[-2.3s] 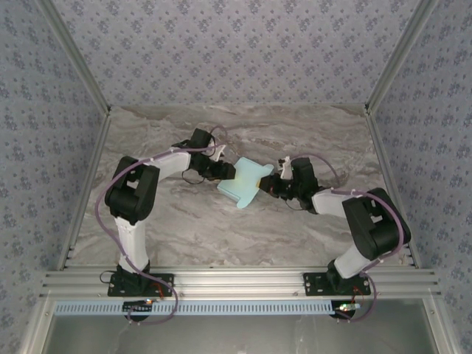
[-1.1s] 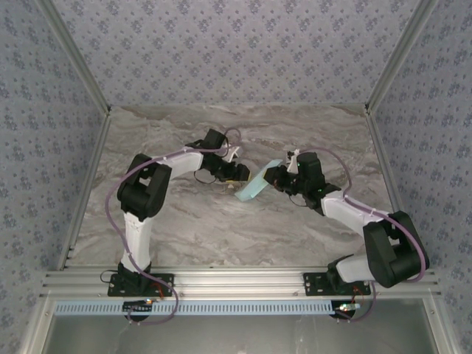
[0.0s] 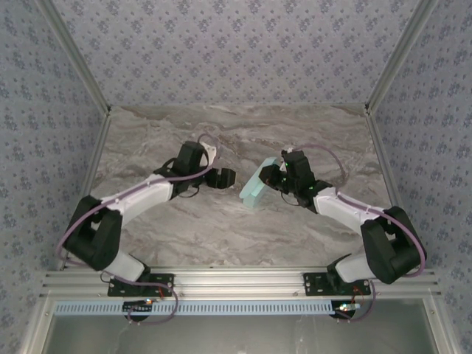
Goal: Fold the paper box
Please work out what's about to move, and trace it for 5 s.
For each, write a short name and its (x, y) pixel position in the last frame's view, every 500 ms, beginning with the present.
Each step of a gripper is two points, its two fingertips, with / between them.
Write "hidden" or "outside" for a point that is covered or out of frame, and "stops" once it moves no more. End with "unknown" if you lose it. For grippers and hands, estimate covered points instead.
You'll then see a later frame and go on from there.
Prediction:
light blue paper box: (259, 183) (259, 183) (259, 183) (259, 182) (256, 176) (247, 172) (245, 180) stops
robot's left gripper: (217, 173)/(234, 177) (238, 182)/(255, 194) (245, 183)/(262, 196) (249, 187)/(259, 194) (243, 182)/(250, 188) (231, 176)/(235, 184) (230, 182)/(232, 191) stops
robot's right gripper: (260, 174)/(262, 175) (260, 173)/(262, 174) (260, 173)/(262, 174) (261, 173)/(263, 174) (268, 169)/(279, 172) (272, 160)/(285, 155) (273, 172)/(281, 162) (271, 178)/(274, 172) (271, 173)/(271, 171) (269, 175)/(271, 172) (269, 169)/(269, 169)

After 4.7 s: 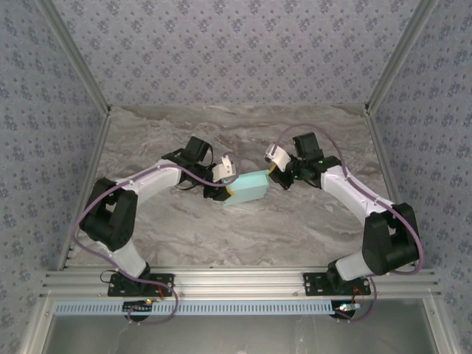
robot's left gripper: (231, 186)/(232, 195) (232, 181)/(234, 190) (234, 183)/(236, 192) (234, 183)/(236, 191) (233, 181)/(236, 191) (230, 176)/(236, 192) (221, 169)/(231, 181) (212, 176)/(221, 183) (216, 182)/(219, 185) (219, 182)/(219, 182) (222, 180)/(222, 180)

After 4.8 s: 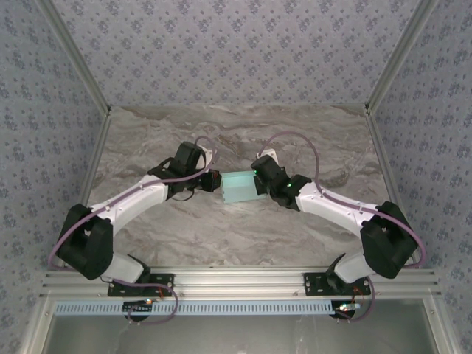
robot's left gripper: (220, 181)/(220, 181) (223, 179)/(223, 179) (224, 179)/(224, 179) (224, 179)/(224, 179) (223, 180)/(223, 180) (221, 181)/(221, 181) (220, 182)/(220, 182) (217, 186)/(222, 186) (211, 182)/(226, 183) (209, 174)/(224, 172) (212, 180)/(225, 179)

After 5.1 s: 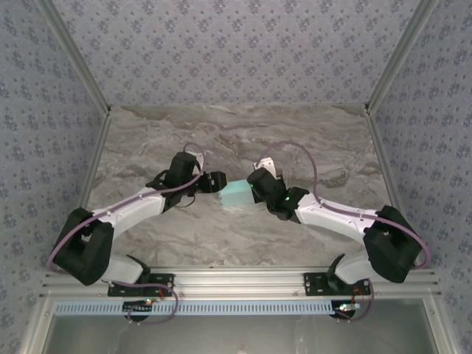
robot's left gripper: (212, 180)/(225, 179) (214, 181)/(227, 180) (214, 181)/(227, 180) (215, 181)/(228, 181) (215, 181)/(228, 181) (215, 183)/(228, 182) (216, 184)/(229, 184) (218, 186)/(229, 186) (219, 188)/(229, 187) (217, 185)/(230, 183) (214, 193)/(229, 191)
robot's right gripper: (263, 181)/(264, 181) (263, 184)/(267, 183) (258, 183)/(270, 178) (263, 171)/(277, 168) (262, 174)/(274, 173) (262, 178)/(272, 178) (262, 180)/(271, 180) stops

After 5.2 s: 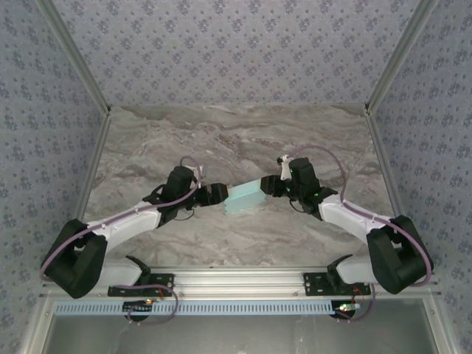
light blue paper box: (245, 195) (245, 196) (245, 195) (245, 193) (245, 191) (246, 192) (246, 189) (247, 187) (247, 187) (247, 187) (245, 174)
robot's left gripper: (212, 195)/(227, 191) (213, 198)/(224, 195) (220, 199)/(226, 197) (221, 188)/(224, 187) (221, 183)/(224, 182) (223, 185)/(225, 184) (223, 184)/(225, 183) (223, 182)/(226, 182) (223, 182)/(226, 181) (223, 182)/(228, 180) (223, 170)/(228, 167)
robot's right gripper: (262, 183)/(269, 183) (261, 183)/(269, 183) (263, 184)/(271, 184) (263, 184)/(270, 184) (265, 186)/(272, 187) (268, 189)/(271, 189) (268, 185)/(270, 186) (268, 182)/(270, 183) (269, 181)/(270, 182) (267, 179)/(270, 180) (265, 165)/(268, 166)

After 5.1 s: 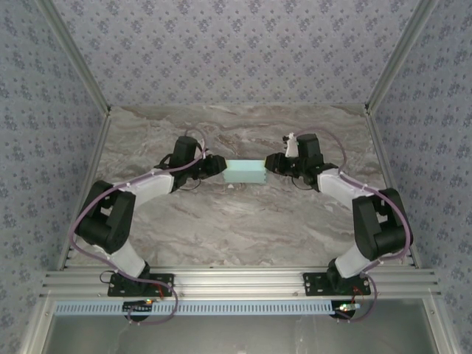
robot's left gripper: (222, 167)/(227, 165) (221, 165)/(226, 163) (221, 172)/(226, 170) (218, 189)/(226, 187) (203, 174)/(217, 172) (157, 167)/(184, 164) (133, 166)/(161, 162) (132, 174)/(157, 171) (134, 171)/(159, 168) stops
robot's right gripper: (264, 163)/(267, 163) (263, 162)/(266, 163) (262, 166)/(265, 166) (260, 186)/(265, 186) (272, 170)/(286, 167) (306, 157)/(335, 156) (322, 164)/(350, 167) (316, 172)/(343, 172) (314, 173)/(339, 173) (315, 169)/(340, 170) (315, 169)/(340, 170)

